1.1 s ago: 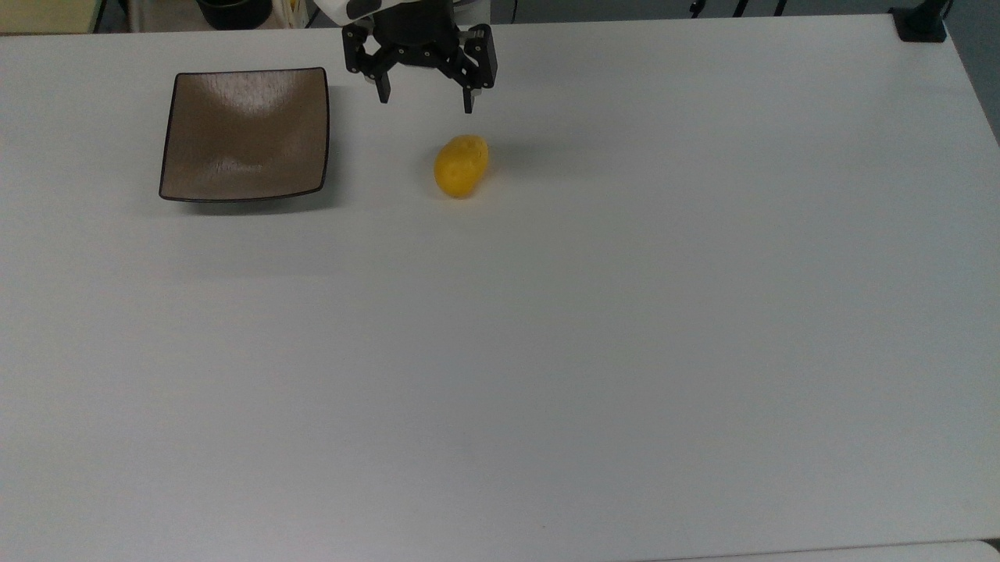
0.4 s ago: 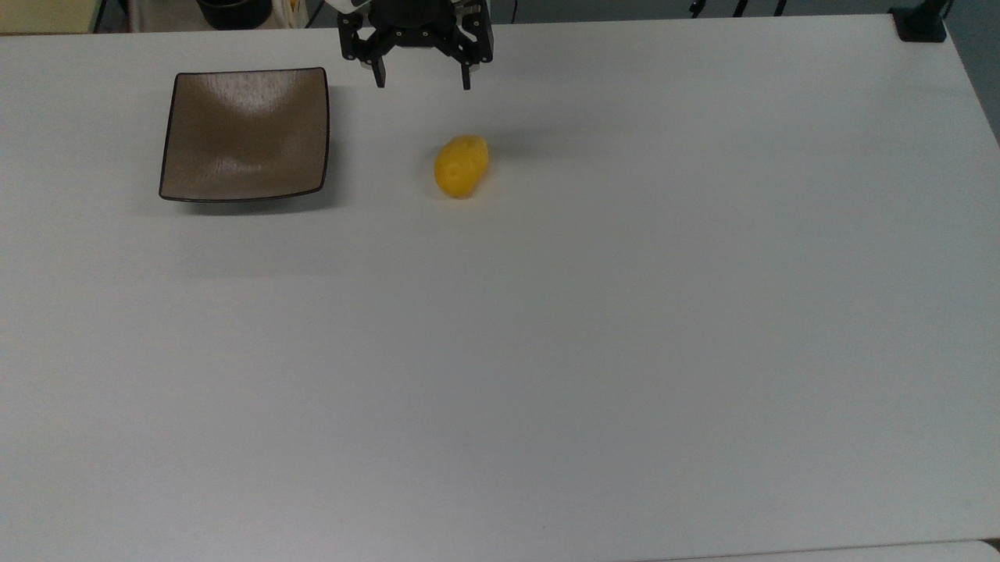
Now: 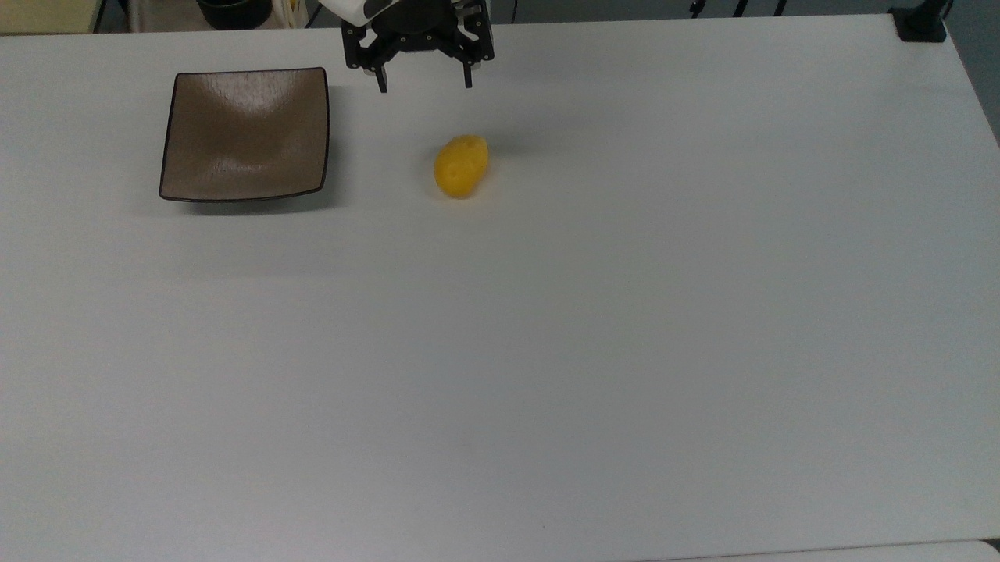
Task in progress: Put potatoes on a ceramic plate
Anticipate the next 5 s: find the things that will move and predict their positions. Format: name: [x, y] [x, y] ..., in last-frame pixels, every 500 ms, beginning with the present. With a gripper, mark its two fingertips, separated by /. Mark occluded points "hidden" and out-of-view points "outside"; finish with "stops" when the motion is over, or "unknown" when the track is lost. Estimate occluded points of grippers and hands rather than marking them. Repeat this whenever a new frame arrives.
yellow potato: [461, 165] [461, 165] [461, 165] [461, 165] [461, 165] [456, 164] [448, 154] [400, 134] [319, 129] [273, 139] [234, 128]
gripper: [387, 85]/[464, 81] [414, 109]/[486, 102] [420, 115]/[488, 114] [426, 138]/[489, 146] [428, 153]/[489, 162] [438, 166]/[480, 173] [434, 154]/[478, 161] [385, 132]/[430, 141] [301, 124]/[345, 133] [269, 124]/[331, 137] [265, 123]/[327, 137]

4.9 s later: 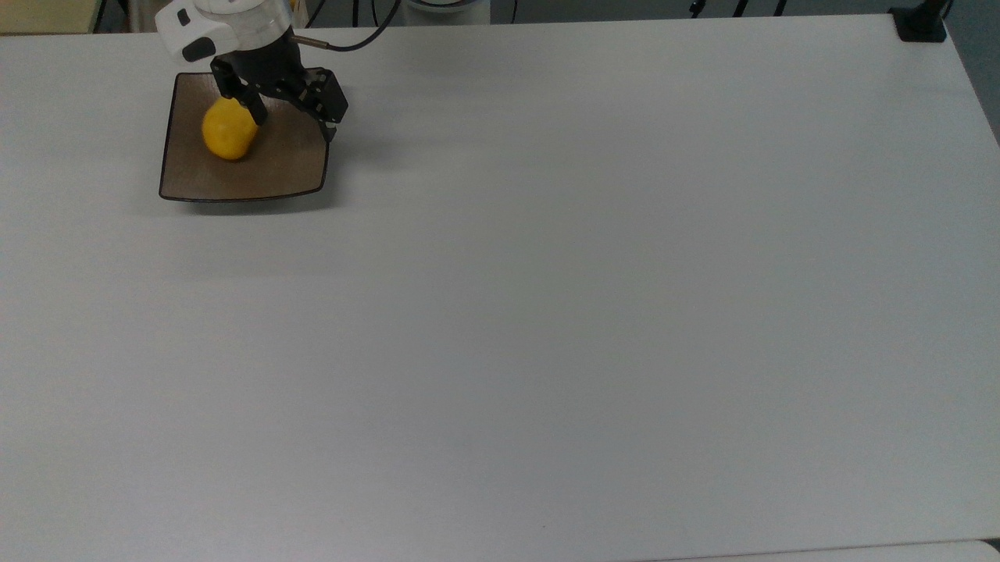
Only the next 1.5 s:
yellow potato: [231, 128] [254, 127] stops
gripper: [266, 123]/[328, 137] [256, 103]/[321, 116] [304, 88]/[377, 92] [375, 86]/[452, 88]

